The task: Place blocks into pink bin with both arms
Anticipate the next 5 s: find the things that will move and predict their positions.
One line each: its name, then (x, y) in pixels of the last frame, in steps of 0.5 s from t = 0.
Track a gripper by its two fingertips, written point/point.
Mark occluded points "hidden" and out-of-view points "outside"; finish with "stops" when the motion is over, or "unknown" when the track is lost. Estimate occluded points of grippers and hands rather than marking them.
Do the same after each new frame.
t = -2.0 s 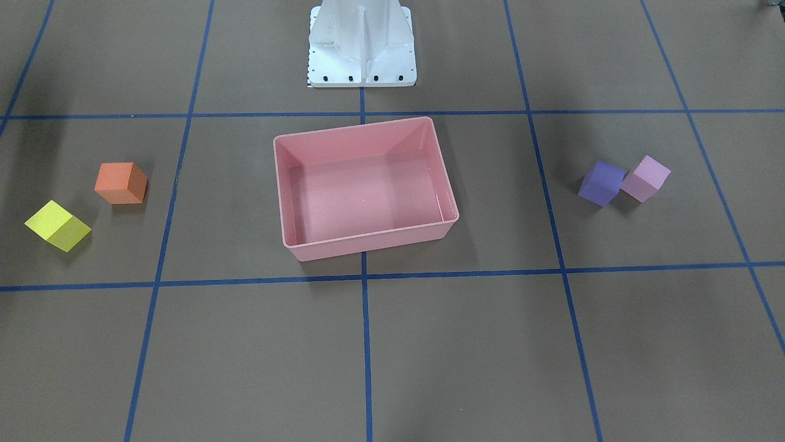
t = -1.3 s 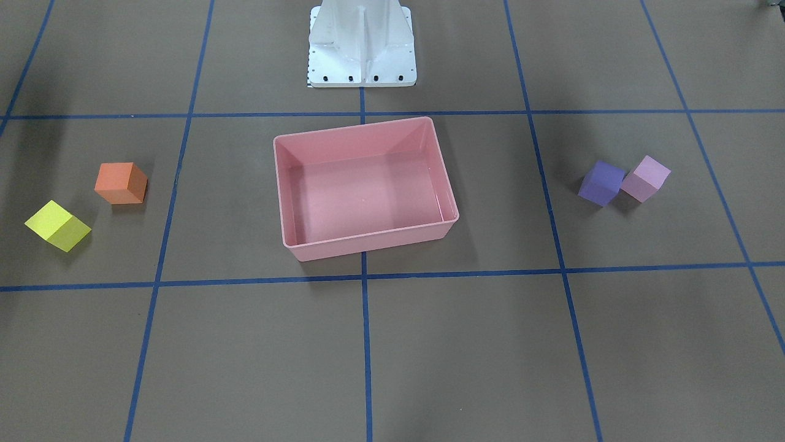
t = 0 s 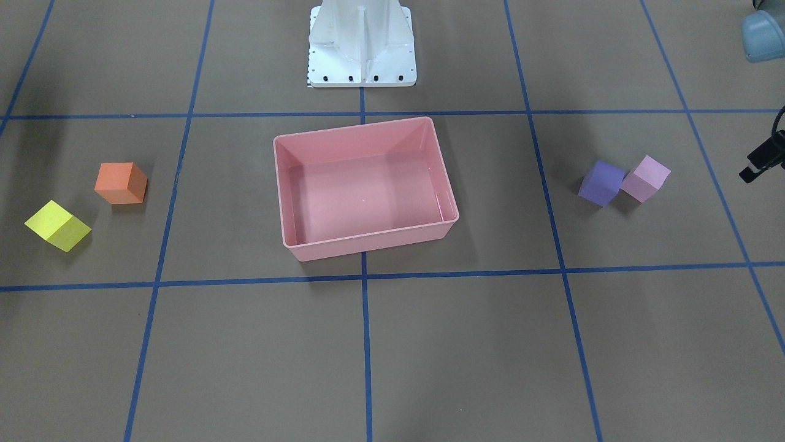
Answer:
light pink block: (645, 178) (645, 178) (645, 178) (645, 178) (645, 178) (645, 178) (645, 178) (652, 178) (661, 177) (670, 177) (602, 170)
robot's left gripper: (782, 172)/(744, 180) (756, 166)/(730, 186) (698, 173)/(673, 194) (680, 167)/(655, 188) (673, 165)/(648, 186) (669, 166)/(644, 186) (663, 165)/(637, 186) (655, 164)/(629, 184) (652, 167)/(634, 181) (667, 166)/(650, 179) (647, 182)/(628, 197)

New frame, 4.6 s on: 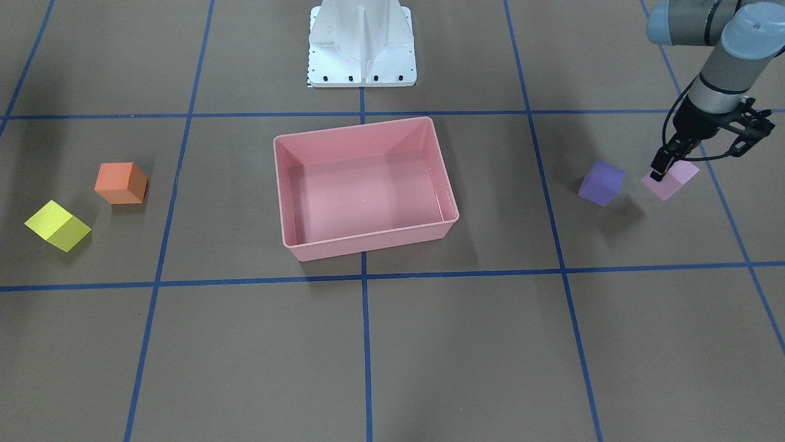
light pink block: (671, 177) (591, 168) (510, 160) (432, 152) (417, 151) (416, 152) (415, 153) (397, 160) (376, 169) (354, 192) (345, 201)
orange block: (121, 183) (121, 183) (121, 183) (121, 183) (121, 183) (121, 183) (121, 183) (124, 183) (126, 184) (122, 182) (146, 178)
robot's left gripper: (670, 167)/(653, 179) (638, 184)/(618, 200) (546, 171)/(522, 187) (439, 141)/(414, 156) (424, 140)/(398, 154) (422, 141)/(396, 155) (422, 141)/(396, 155) (409, 144)/(383, 158) (383, 151)/(357, 165) (392, 138)/(350, 158) (453, 119)/(405, 134)
robot's right gripper: outside outside (14, 174)/outside (107, 185)/(62, 186) (133, 182)/(88, 184) (131, 181)/(87, 183) (144, 180)/(99, 184) (146, 181)/(103, 184) (146, 181)/(105, 184) (138, 183)/(108, 185) (144, 179)/(115, 184)

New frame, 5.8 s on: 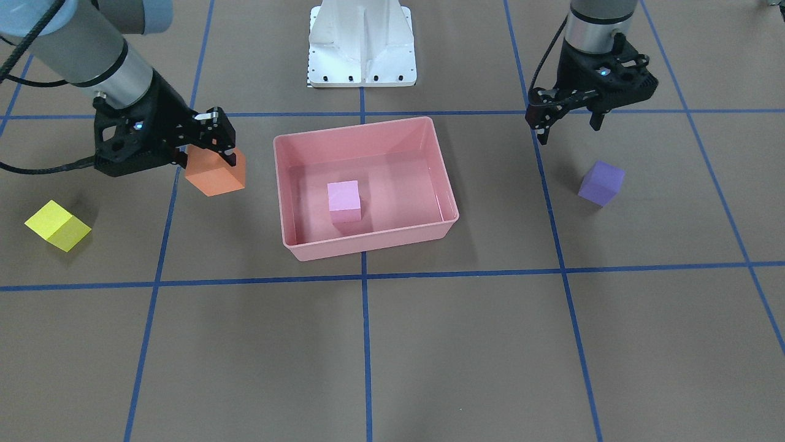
orange block: (215, 169) (274, 160) (328, 152) (343, 153) (359, 154) (371, 155) (370, 155) (369, 156) (373, 160) (380, 170) (388, 180)
robot's left gripper: (589, 131)/(540, 143) (630, 132)/(588, 150) (643, 149)/(613, 176) (642, 161)/(618, 190) (624, 166)/(603, 196) (619, 165)/(600, 195) (623, 161)/(605, 192) (617, 161)/(600, 191) (609, 163)/(592, 193) (607, 164)/(590, 193) (605, 171)/(593, 192)
robot's right gripper: (232, 165)/(197, 173) (299, 151)/(264, 159) (347, 146)/(313, 154) (376, 146)/(343, 154) (386, 148)/(353, 156) (387, 149)/(354, 156) (387, 149)/(355, 156) (385, 150)/(353, 157) (385, 153)/(353, 159) (387, 152)/(356, 158) (400, 148)/(356, 157)

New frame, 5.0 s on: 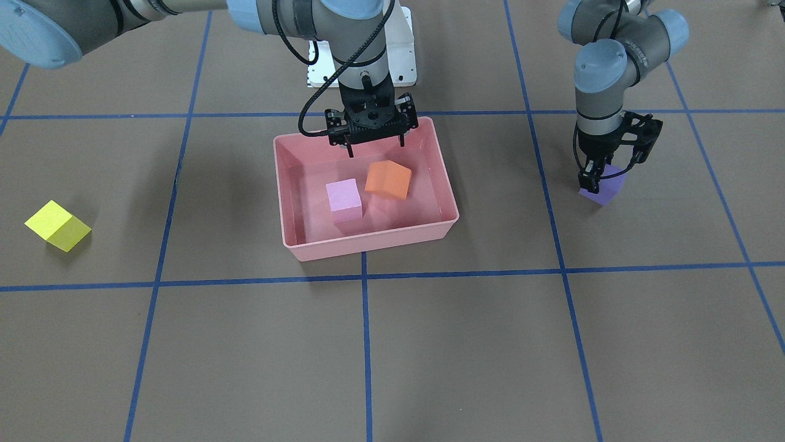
orange block: (388, 179) (402, 194) (411, 204) stops
purple block: (601, 183) (619, 178) (598, 168) (517, 151) (437, 134) (424, 145) (413, 156) (405, 165) stops
robot's left gripper: (605, 171)/(593, 192) (612, 168)/(600, 188) (622, 157)/(608, 178) (535, 132)/(513, 150) (447, 127)/(420, 140) (419, 125)/(390, 135) (409, 133)/(378, 144) (412, 128)/(369, 142) stops
robot's right gripper: (399, 148)/(356, 157) (405, 144)/(358, 154) (355, 170)/(304, 174) (240, 205)/(183, 212) (145, 212)/(84, 228) (78, 210)/(16, 232) (56, 201)/outside (44, 191)/outside (45, 203)/outside (49, 207)/(2, 236) (61, 206)/(16, 235)

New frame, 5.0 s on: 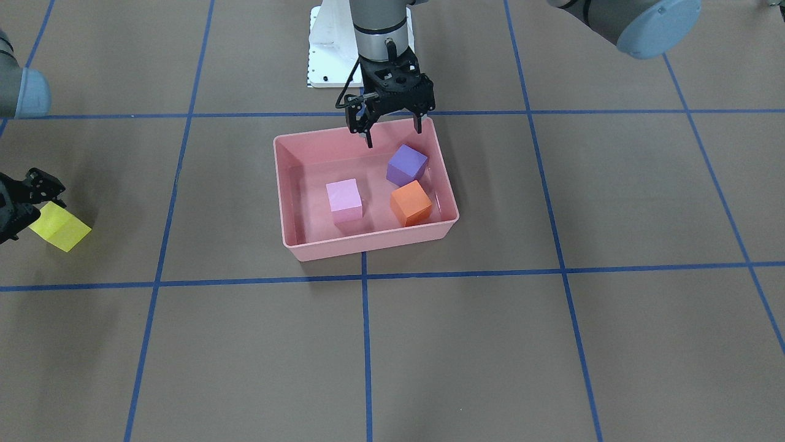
yellow block: (58, 226) (60, 224) (62, 222) (67, 219) (153, 200) (233, 183) (284, 175) (335, 166) (358, 162) (350, 162) (350, 162)
robot's left gripper: (416, 133)/(371, 146) (416, 133)/(371, 146) (416, 133)/(371, 145) (439, 124)/(390, 133) (519, 140)/(468, 147) (600, 159)/(544, 160) (714, 171)/(650, 167) (763, 180)/(699, 174) (771, 181)/(708, 176) (783, 183)/(720, 180) outside/(769, 175)
robot's right gripper: (60, 206)/(16, 235) (70, 204)/(29, 233) (76, 208)/(43, 231) (75, 204)/(46, 223) (113, 194)/(79, 211) (262, 169)/(228, 177) (352, 152)/(322, 158) (376, 145)/(348, 150) (379, 142)/(333, 150) (251, 176)/(196, 184) (50, 190)/outside

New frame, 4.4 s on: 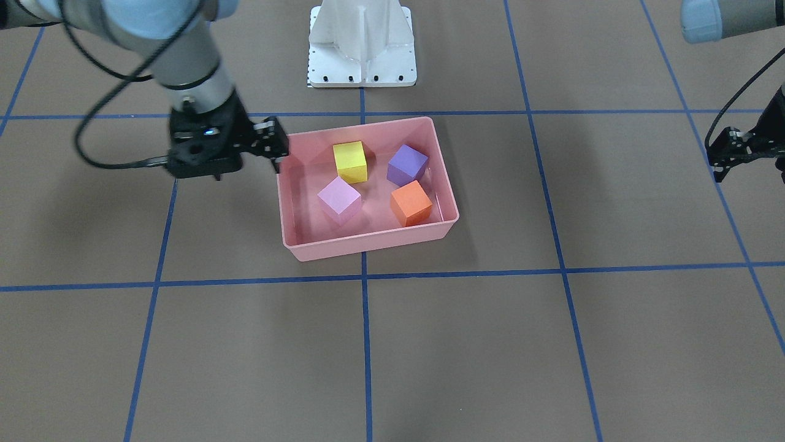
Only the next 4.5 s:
robot's left gripper: (781, 182)/(718, 180) outside/(760, 176) outside outside outside stops
robot's right gripper: (278, 171)/(224, 178) (75, 191)/(10, 206) outside outside outside outside outside outside stops

